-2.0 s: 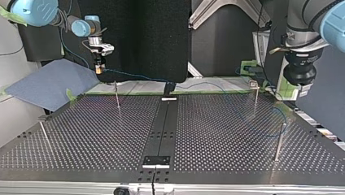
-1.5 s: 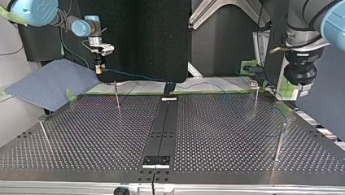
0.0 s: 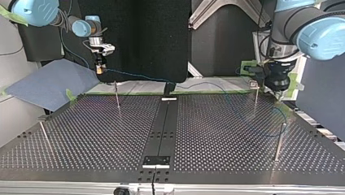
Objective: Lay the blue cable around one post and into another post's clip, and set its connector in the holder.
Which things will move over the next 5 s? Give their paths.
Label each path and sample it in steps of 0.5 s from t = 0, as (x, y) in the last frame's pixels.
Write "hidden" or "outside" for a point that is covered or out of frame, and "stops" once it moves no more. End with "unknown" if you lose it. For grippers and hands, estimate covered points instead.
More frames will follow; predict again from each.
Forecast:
blue cable with connector: (222, 89) (222, 89) (222, 89) (222, 89) (223, 90) (225, 95) (227, 100) (228, 102) (228, 101) (226, 100) (223, 99)
robot's left gripper: (274, 95) (275, 103) (287, 109) (288, 117) (296, 123) (323, 144) (323, 164) outside (329, 166) (316, 153) (300, 141)

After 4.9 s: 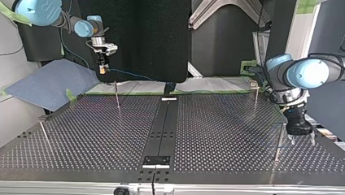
blue cable with connector: (224, 99) (222, 99) (222, 97) (222, 94) stops
robot's left gripper: (303, 143) (291, 138) (289, 134) (285, 132) (285, 127) (280, 127) (281, 125) (283, 120) (292, 113) (329, 117) (330, 123)

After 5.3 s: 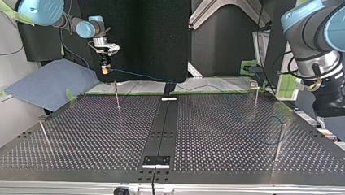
robot's left gripper: (338, 124) (326, 113) (308, 113) (301, 121) (296, 124) (304, 122) (305, 120) (303, 119) (303, 118) (300, 117) (277, 110)

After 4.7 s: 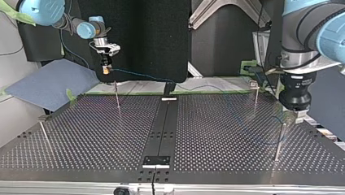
robot's left gripper: (293, 115) (255, 105) (230, 92) (210, 74) (199, 55) (183, 51) (175, 65) (171, 73) (169, 75) (167, 79) (165, 83)

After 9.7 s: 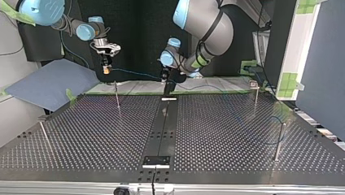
blue cable with connector: (222, 92) (222, 92) (222, 92) (222, 92) (221, 92) (219, 93) (216, 93) (215, 92) (213, 91) (211, 91) (210, 90)
robot's left gripper: (162, 82) (162, 82) (164, 83) (164, 82) (163, 82) (160, 80) (153, 80) (150, 78) (144, 75) (140, 76) (140, 77)
robot's right gripper: (108, 70) (107, 71) (107, 71) (107, 71) (107, 70) (107, 70) (103, 70) (98, 69) (93, 68) (84, 71) (75, 72)

